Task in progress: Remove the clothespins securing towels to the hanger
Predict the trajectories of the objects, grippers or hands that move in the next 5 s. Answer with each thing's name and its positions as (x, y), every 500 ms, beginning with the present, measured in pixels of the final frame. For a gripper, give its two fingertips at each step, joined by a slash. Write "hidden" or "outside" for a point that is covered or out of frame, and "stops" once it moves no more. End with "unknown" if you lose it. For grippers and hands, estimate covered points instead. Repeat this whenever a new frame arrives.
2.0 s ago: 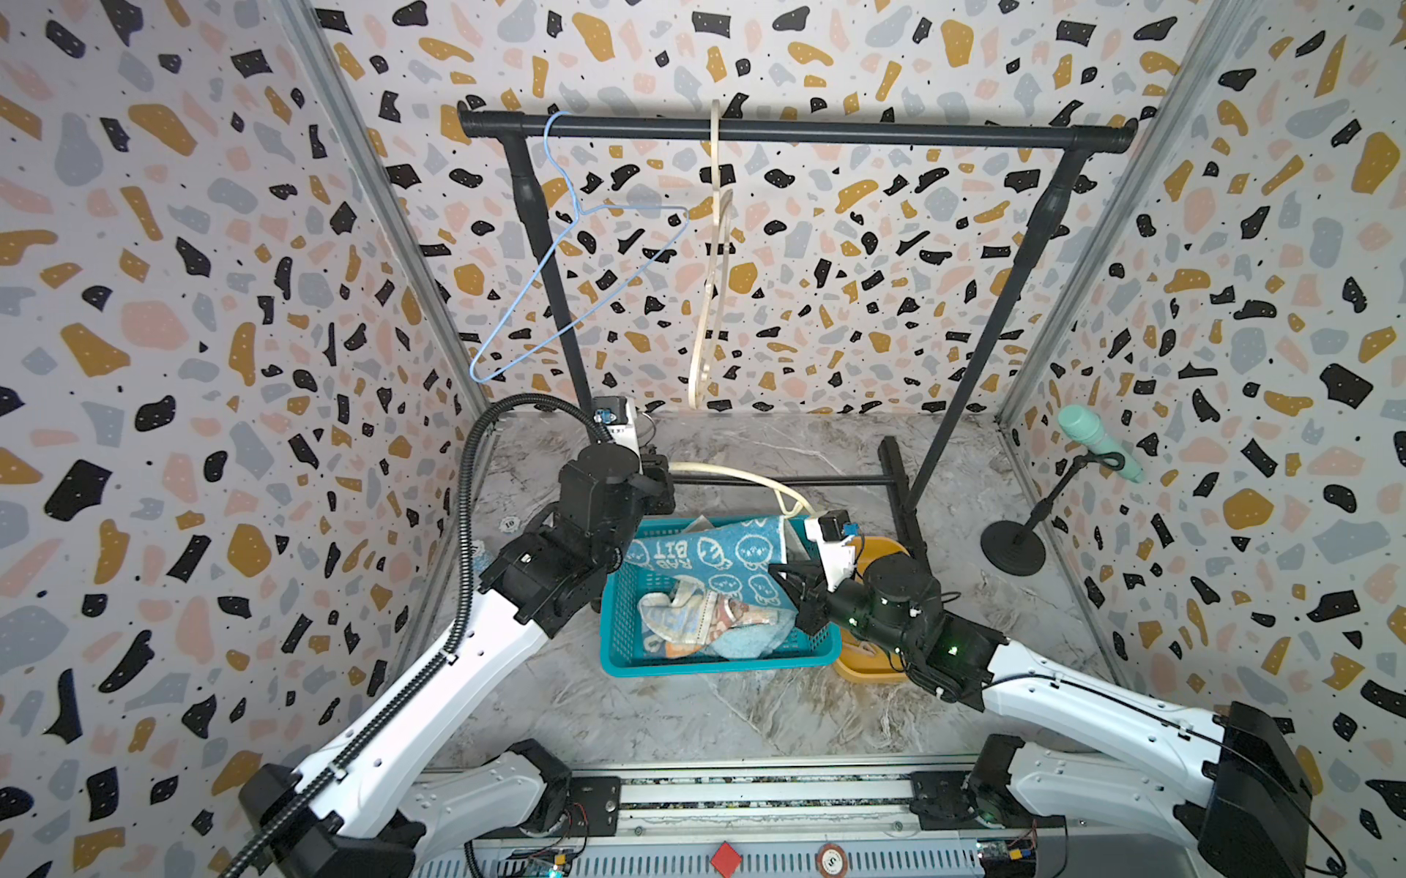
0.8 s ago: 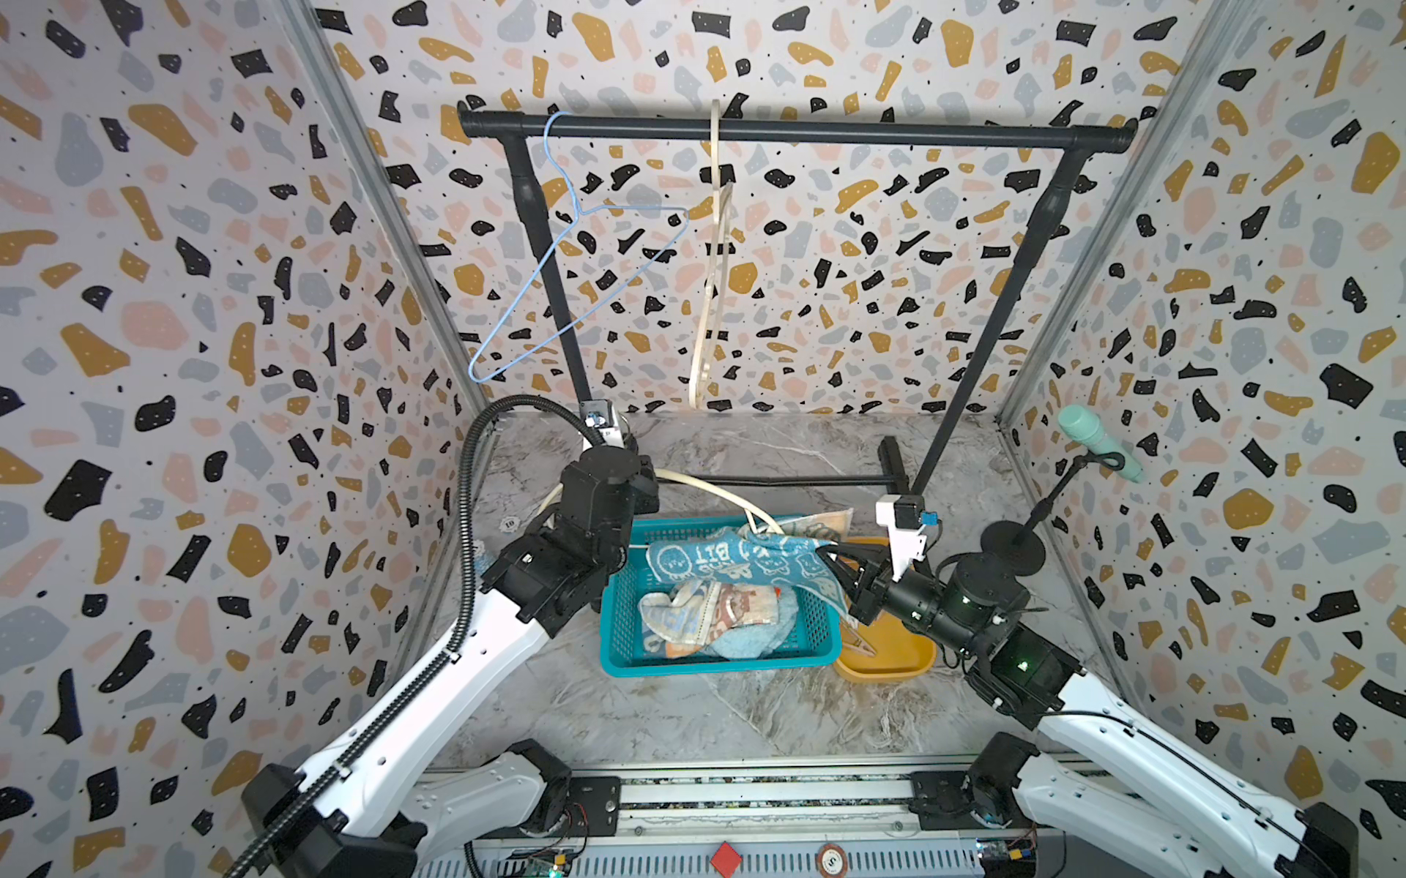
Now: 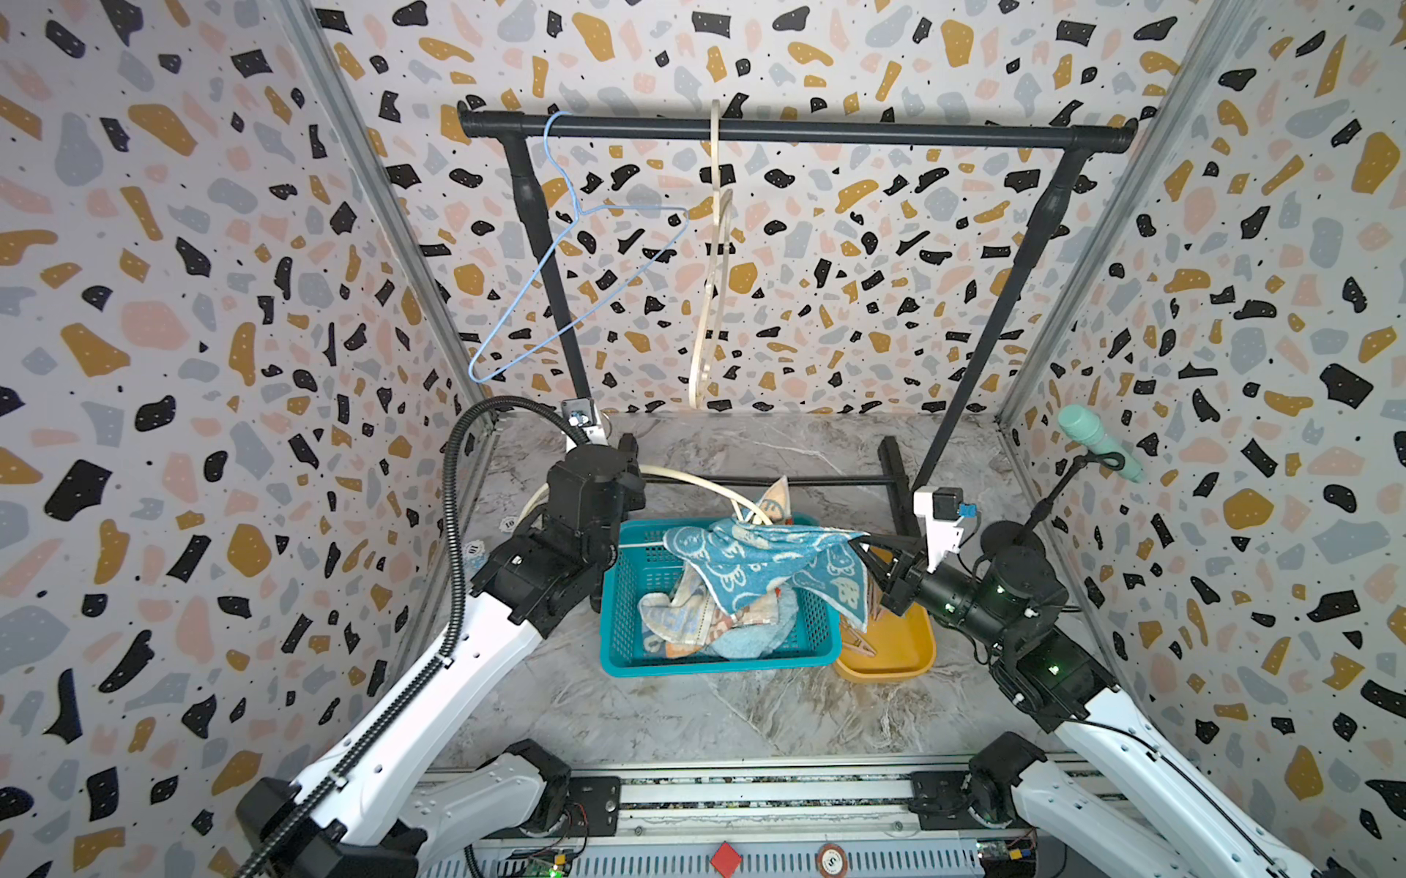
blue and cream bunny towel: (769, 562) (791, 553) (813, 542) (822, 533) (951, 538) (852, 555) (865, 555) (830, 552) (810, 565) (793, 575) (773, 586)
cream hanger with metal hook: (639, 503) (626, 498) (615, 498) (593, 505) (580, 509) (598, 505) (617, 498) stops
robot's left gripper: (601, 449)/(603, 448) (584, 449)/(586, 448) (577, 446)/(580, 446) (564, 449)/(566, 449) (555, 456)/(558, 456) (566, 452)/(568, 452) stops
robot's right gripper: (853, 535)/(854, 534) (883, 516)/(884, 516) (907, 497)/(908, 496) (932, 482)/(933, 482) (938, 461)/(939, 461) (925, 452)/(925, 451) (889, 448)/(890, 447) (860, 452)/(861, 451) (817, 469)/(817, 468) (776, 486)/(776, 485) (728, 509)/(728, 508)

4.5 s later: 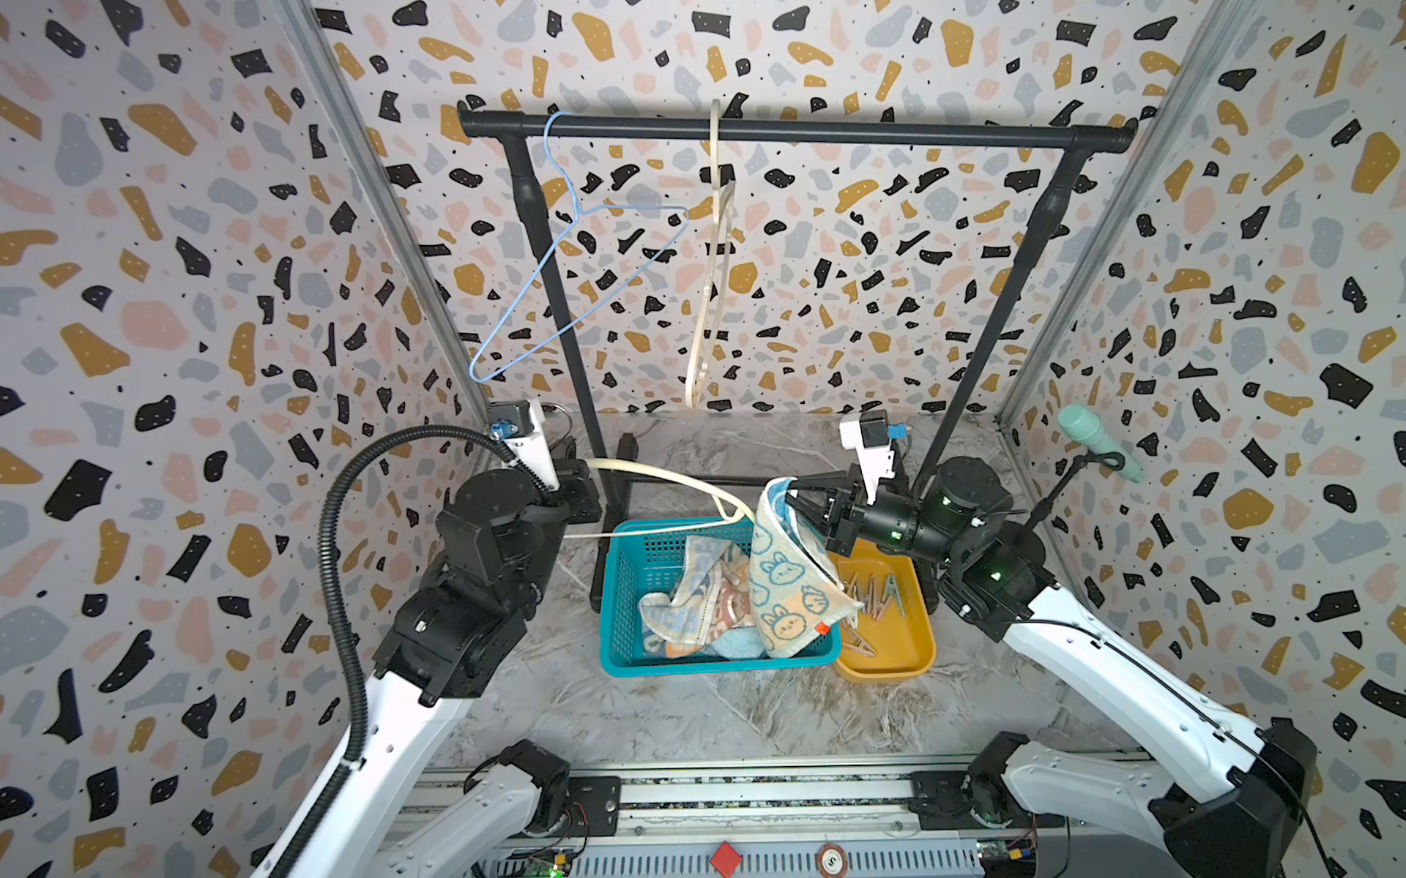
blue and cream bunny towel: (793, 575) (773, 586) (753, 597) (747, 600) (752, 598) (748, 601) (738, 608) (729, 615) (724, 614) stops
cream hanger with metal hook: (619, 498) (611, 505) (603, 511) (592, 517) (571, 516) (560, 512) (560, 510) (560, 508) (579, 511) (604, 515) (640, 523)
robot's left gripper: (567, 442)/(569, 441) (563, 444)/(565, 444) (559, 455)/(561, 455) (541, 458)/(543, 457) (527, 469)/(529, 469) (486, 438)/(488, 438) (500, 440)/(502, 440) (511, 445)/(513, 445) (525, 447)/(527, 447) (558, 449)/(560, 449) (618, 459)/(620, 459)
robot's right gripper: (775, 486)/(776, 485) (728, 509)/(728, 508) (701, 551)/(701, 551) (718, 538)/(718, 538) (750, 514)/(750, 513) (703, 545)/(704, 545) (657, 602)/(658, 601) (663, 592)/(676, 580) (710, 543)/(730, 527) (775, 522)/(792, 505) (774, 561)/(786, 530)

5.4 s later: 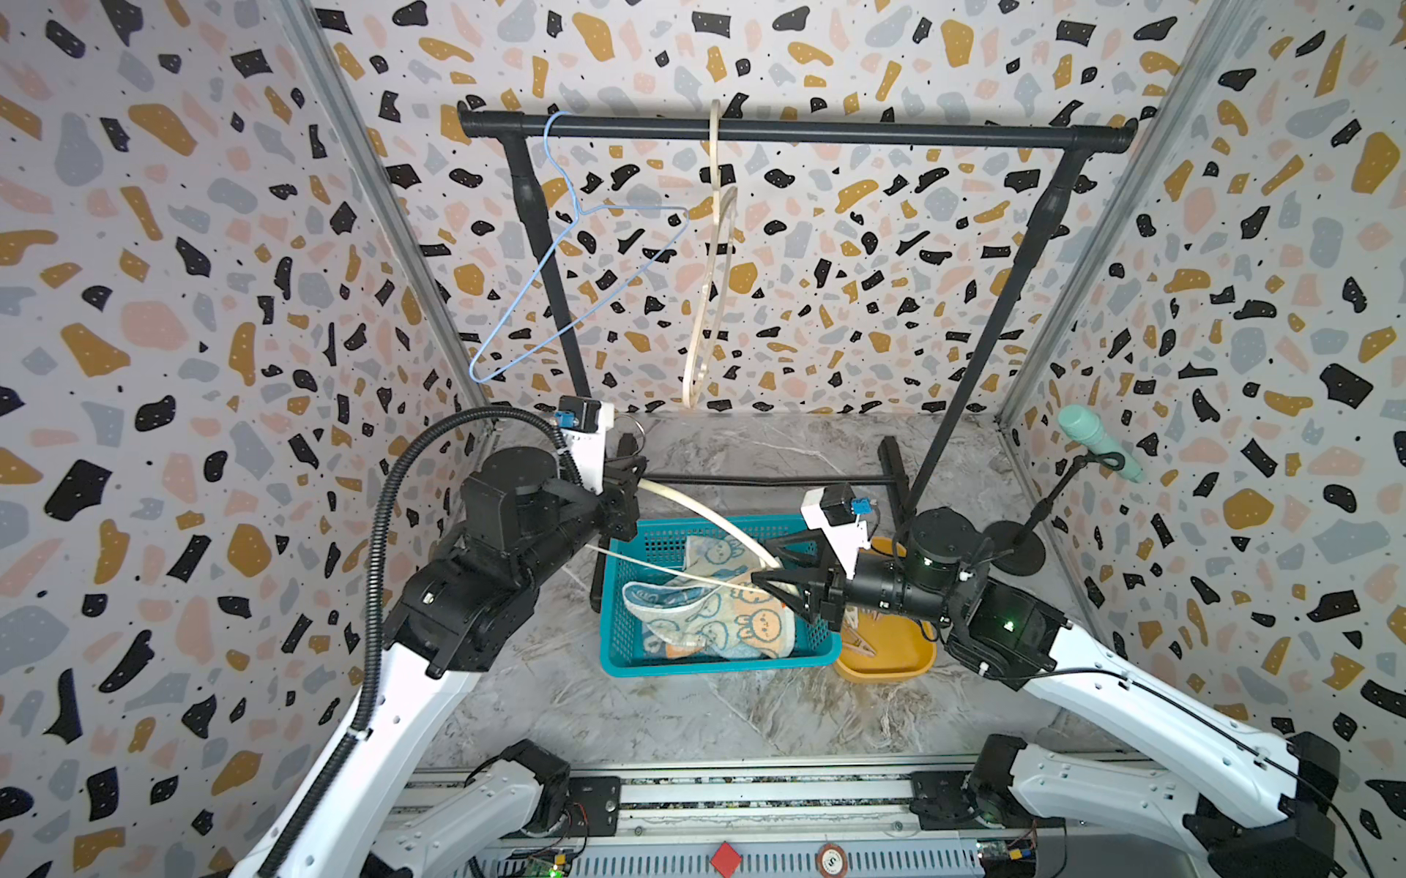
cream hanger with metal hook: (659, 525) (681, 518) (719, 506) (759, 496) (816, 451) (853, 367) (871, 273) (910, 211) (890, 252) (888, 264) (887, 270)
robot's left gripper: (642, 462)/(644, 462) (657, 459)/(659, 460) (636, 446)/(676, 455) (623, 438)/(667, 445) (620, 437)/(665, 443) (613, 435)/(658, 439) (612, 433)/(657, 436) (609, 430)/(655, 432) (608, 430)/(654, 432) (573, 456)/(622, 453) (555, 504)/(609, 495)
robot's right gripper: (753, 576)/(764, 547) (762, 557)/(765, 552) (782, 554)/(786, 549) (823, 540)/(828, 537) (864, 510)/(870, 508) (899, 443)/(906, 440) (912, 362)/(921, 359) (939, 290)/(947, 289) (908, 325)/(940, 322) (900, 404)/(958, 396) (895, 495)/(945, 493)

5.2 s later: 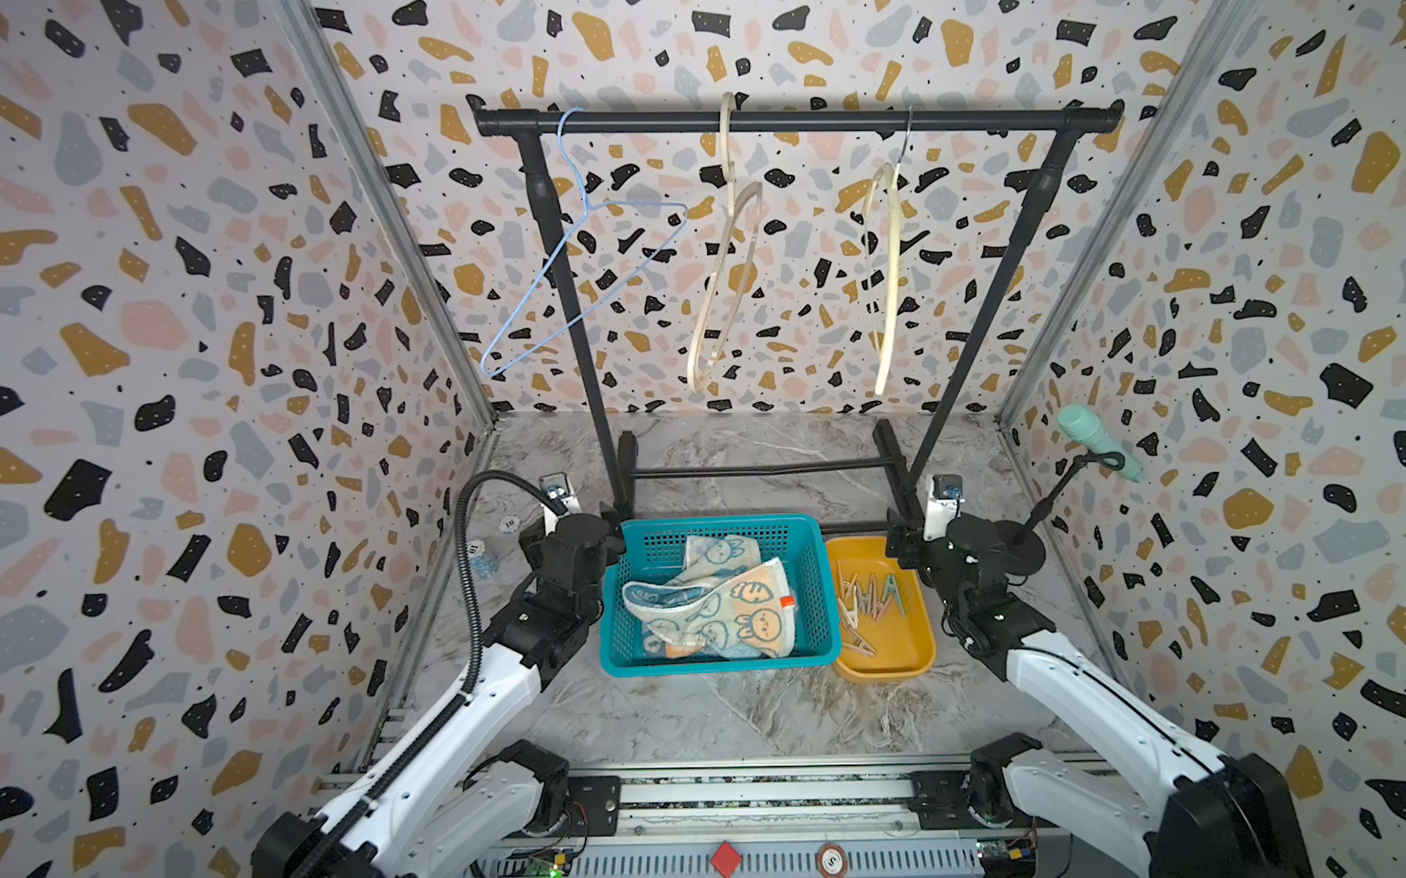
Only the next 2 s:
robot's left gripper: (544, 520)/(599, 507) (516, 557)/(570, 541) (513, 568)/(566, 553) (517, 563)/(575, 548) (517, 562)/(576, 547)
robot's right gripper: (892, 511)/(942, 509) (925, 540)/(976, 541) (911, 537)/(961, 535) stops

